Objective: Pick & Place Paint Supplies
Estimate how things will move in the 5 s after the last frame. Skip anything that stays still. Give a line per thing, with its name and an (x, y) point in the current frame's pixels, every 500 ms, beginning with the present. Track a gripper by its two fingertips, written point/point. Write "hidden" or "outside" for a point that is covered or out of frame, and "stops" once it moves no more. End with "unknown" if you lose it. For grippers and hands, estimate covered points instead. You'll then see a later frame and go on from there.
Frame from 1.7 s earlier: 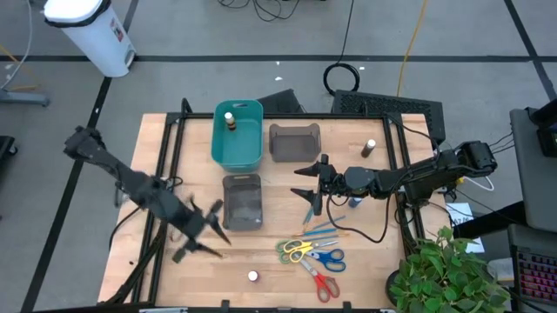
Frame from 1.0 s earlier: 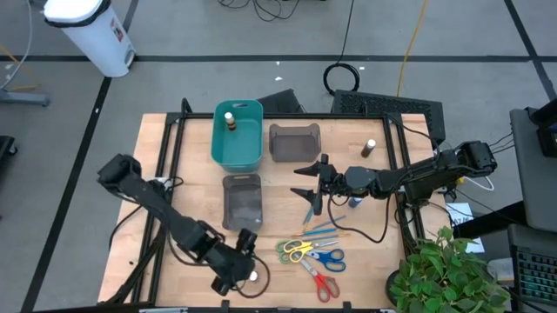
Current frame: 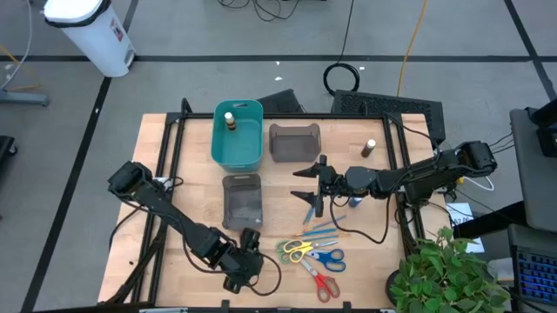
purple paint bottle with white cap: hidden hidden hidden hidden hidden hidden hidden (256, 249) (256, 253) (260, 246) (265, 228)
robot's left gripper: (261, 254)/(254, 273) (246, 248)/(235, 262) (255, 241)/(243, 254) (251, 246)/(240, 258) (262, 251)/(258, 269) (255, 247)/(247, 263) (243, 234)/(234, 249) (240, 240)/(235, 249) (247, 252)/(245, 259) (243, 226)/(242, 234) (238, 199)/(236, 207)
robot's right gripper: (291, 191)/(293, 174) (291, 191)/(293, 174) (291, 191)/(293, 174) (291, 191)/(293, 174) (291, 191)/(293, 174) (291, 191)/(293, 174) (291, 191)/(293, 174) (291, 191)/(293, 174) (295, 194)/(297, 177) (303, 200)/(304, 183) (299, 199)/(300, 181)

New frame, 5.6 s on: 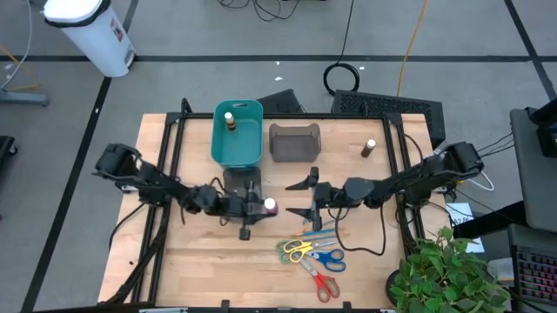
purple paint bottle with white cap: (271, 206) (275, 205) (279, 204) (280, 203) (280, 203) (280, 203) (280, 203) (283, 203) (289, 204) stops
robot's left gripper: (277, 206)/(276, 214) (284, 202)/(284, 210) (284, 202)/(284, 209) (285, 203)/(284, 210) (284, 203)/(284, 210) (285, 202)/(284, 211) (285, 201)/(284, 213) (285, 201)/(284, 213) (285, 202)/(284, 214) (285, 202)/(284, 214) (283, 183)/(284, 203)
robot's right gripper: (286, 208)/(285, 190) (285, 215)/(284, 196) (280, 213)/(281, 194) (275, 212)/(276, 193) (276, 210)/(277, 196) (277, 207)/(277, 199) (277, 207)/(277, 199) (279, 206)/(279, 198) (285, 206)/(285, 198) (291, 209)/(291, 202) (291, 208)/(291, 202)

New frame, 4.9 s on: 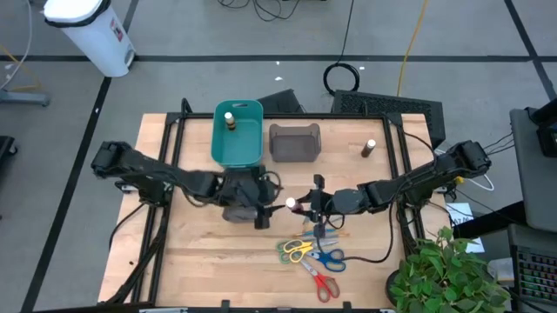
purple paint bottle with white cap: (294, 206) (286, 201) (286, 201) (284, 197) (280, 190) (276, 183) (248, 148) hidden hidden hidden hidden
robot's left gripper: (284, 188)/(285, 204) (282, 190)/(278, 215) (284, 179)/(284, 202) (286, 189)/(285, 204) (286, 192)/(286, 201) (280, 182)/(279, 190) (246, 130)/(248, 137) (230, 130)/(233, 135) (224, 138)/(227, 142) (224, 140)/(227, 145) (225, 142)/(230, 149)
robot's right gripper: (292, 209)/(292, 203) (283, 205)/(284, 199) (283, 205)/(284, 198) (283, 204)/(284, 198) (283, 204)/(284, 198) (283, 205)/(284, 193) stops

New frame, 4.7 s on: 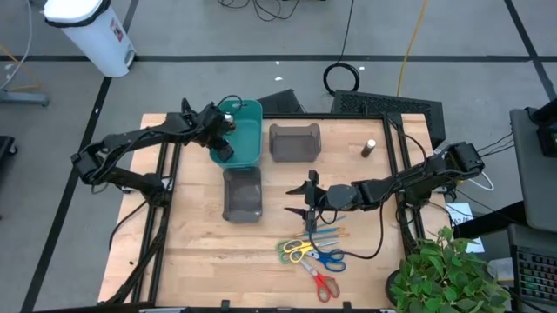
robot's left gripper: (225, 141)/(228, 146) (225, 141)/(230, 148) (226, 136)/(231, 143) (226, 132)/(229, 140) (213, 140)/(215, 150) (221, 161)/(220, 172) (222, 158)/(222, 169) stops
robot's right gripper: (285, 207)/(286, 194) (285, 207)/(286, 194) (285, 208)/(286, 194) (304, 204)/(305, 191) (321, 205)/(322, 193) (334, 211)/(333, 199) (334, 207)/(333, 194) (335, 187)/(339, 176) (347, 192)/(351, 175) (368, 202)/(372, 188) (358, 209)/(361, 195)

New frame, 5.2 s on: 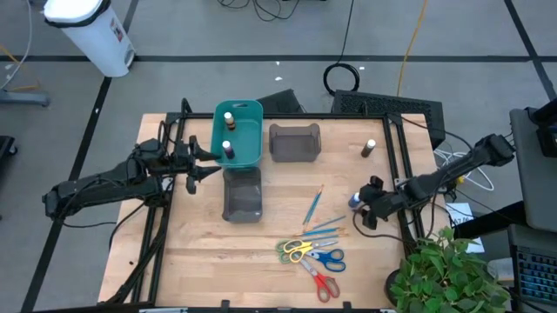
blue paint bottle with white cap: (355, 200) (354, 200) (351, 193) (339, 179) (306, 184) (292, 194) (291, 198) stops
robot's left gripper: (222, 157)/(222, 167) (222, 157)/(222, 167) (222, 157)/(222, 167) (222, 155)/(222, 165) (236, 174)/(232, 184) (257, 190)/(254, 200) (283, 201)/(280, 218) (291, 193)/(290, 211) (292, 194)/(291, 211) (292, 203)/(290, 211) (293, 196)/(292, 204)
robot's right gripper: (353, 211)/(355, 198) (348, 207)/(351, 196) (337, 197)/(338, 190) (330, 179)/(331, 172) (293, 187)/(294, 180) (279, 203)/(279, 196) (280, 204)/(280, 197) (278, 206)/(278, 198) (276, 204)/(276, 197) (280, 205)/(280, 195) (304, 193)/(305, 181)

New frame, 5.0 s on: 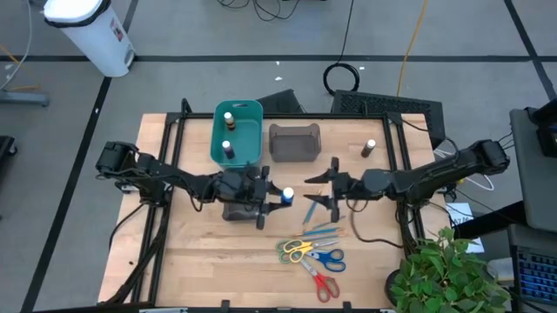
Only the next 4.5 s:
blue paint bottle with white cap: (287, 196) (289, 180) (288, 181) (289, 183) (289, 183) (288, 182) (288, 181) stops
robot's left gripper: (293, 196)/(292, 204) (294, 181)/(294, 188) (294, 185)/(294, 192) (294, 185)/(294, 192) (294, 185)/(294, 192) (279, 177)/(279, 194) (282, 171)/(282, 191) (289, 162)/(290, 181) (288, 167)/(288, 179) (288, 169)/(288, 176)
robot's right gripper: (304, 193)/(305, 181) (297, 195)/(298, 181) (288, 189)/(290, 173) (286, 190)/(287, 177) (285, 189)/(285, 183) (285, 189)/(285, 183) (284, 185)/(285, 179) stops

